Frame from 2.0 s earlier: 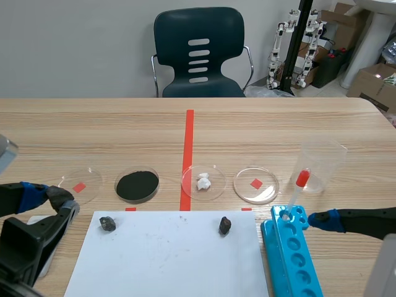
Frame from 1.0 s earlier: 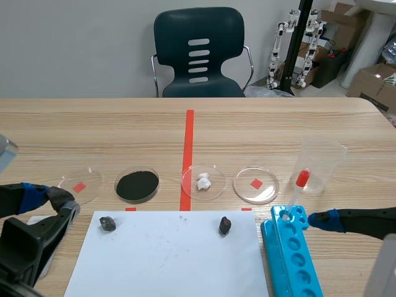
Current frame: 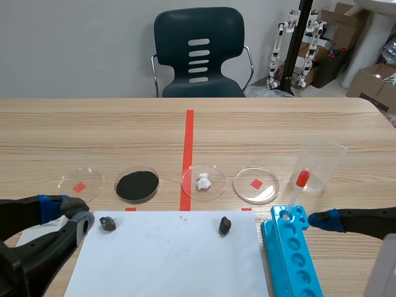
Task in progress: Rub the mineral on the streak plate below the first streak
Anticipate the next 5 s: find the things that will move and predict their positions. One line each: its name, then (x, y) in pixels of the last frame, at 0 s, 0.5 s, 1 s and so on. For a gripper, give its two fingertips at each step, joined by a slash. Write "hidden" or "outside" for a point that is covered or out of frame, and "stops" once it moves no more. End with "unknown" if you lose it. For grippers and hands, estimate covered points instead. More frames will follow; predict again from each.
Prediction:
dark mineral sample: (75, 209) (59, 228) (35, 243) (18, 254) (17, 245) hidden hidden hidden hidden hidden hidden
robot's left gripper: (69, 206)/(83, 215) (66, 225)/(77, 232) (15, 261)/(29, 261) (4, 259)/(20, 257) (4, 253)/(20, 251) (14, 259)/(29, 257) (19, 256)/(34, 254) (20, 255)/(35, 253) (37, 253)/(51, 250) (6, 255)/(21, 253) (30, 253)/(44, 251)

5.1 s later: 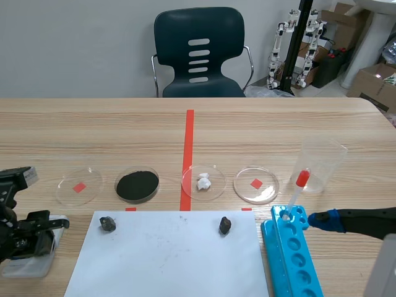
dark mineral sample: hidden hidden hidden hidden hidden hidden hidden hidden hidden (20, 198) (48, 170)
robot's left gripper: (36, 251)/(49, 249) (9, 256)/(25, 254) (34, 254)/(48, 251) (5, 258)/(21, 256) (35, 257)/(49, 254) (20, 258)/(35, 256) outside outside/(3, 235) outside/(14, 215) (14, 200)/(29, 201) (41, 168)/(57, 173)

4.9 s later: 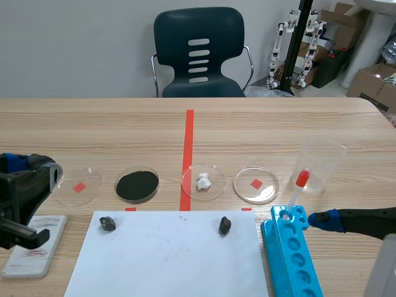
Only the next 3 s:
dark mineral sample: (42, 165) (73, 194) (72, 204) stops
robot's left gripper: (35, 166)/(51, 170) (66, 193)/(81, 201) (66, 205)/(81, 212) stops

